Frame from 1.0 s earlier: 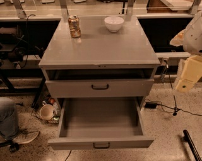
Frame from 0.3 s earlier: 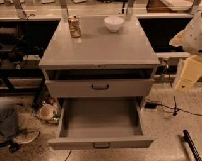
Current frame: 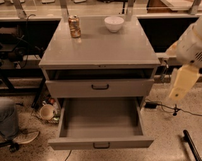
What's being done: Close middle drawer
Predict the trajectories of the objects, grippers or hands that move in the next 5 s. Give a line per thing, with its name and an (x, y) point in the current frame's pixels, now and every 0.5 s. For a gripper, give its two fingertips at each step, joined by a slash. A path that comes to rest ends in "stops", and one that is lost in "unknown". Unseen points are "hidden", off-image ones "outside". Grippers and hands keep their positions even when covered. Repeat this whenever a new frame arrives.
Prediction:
robot gripper: (171, 103)/(166, 53) (150, 128)/(148, 85) (140, 147)/(139, 106) (135, 146)/(134, 119) (131, 146)/(130, 132) (128, 146)/(127, 142) (129, 147)/(128, 143) (131, 149)/(129, 145) (132, 151)/(130, 147) (131, 150)/(129, 146) (130, 148)/(128, 144)

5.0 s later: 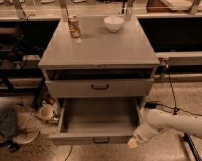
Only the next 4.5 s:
gray drawer with black handle: (101, 119) (101, 117) (100, 115) (100, 112) (100, 111) (100, 106) (100, 102) (100, 99) stops
robot gripper: (130, 148)/(128, 144) (129, 144)/(127, 141) (128, 140)/(126, 137) (127, 136)/(125, 133) (127, 133)/(125, 129) (126, 125)/(124, 122) (127, 122)/(125, 119) (125, 117)/(124, 113) (124, 113)/(122, 110) (123, 113)/(122, 110)

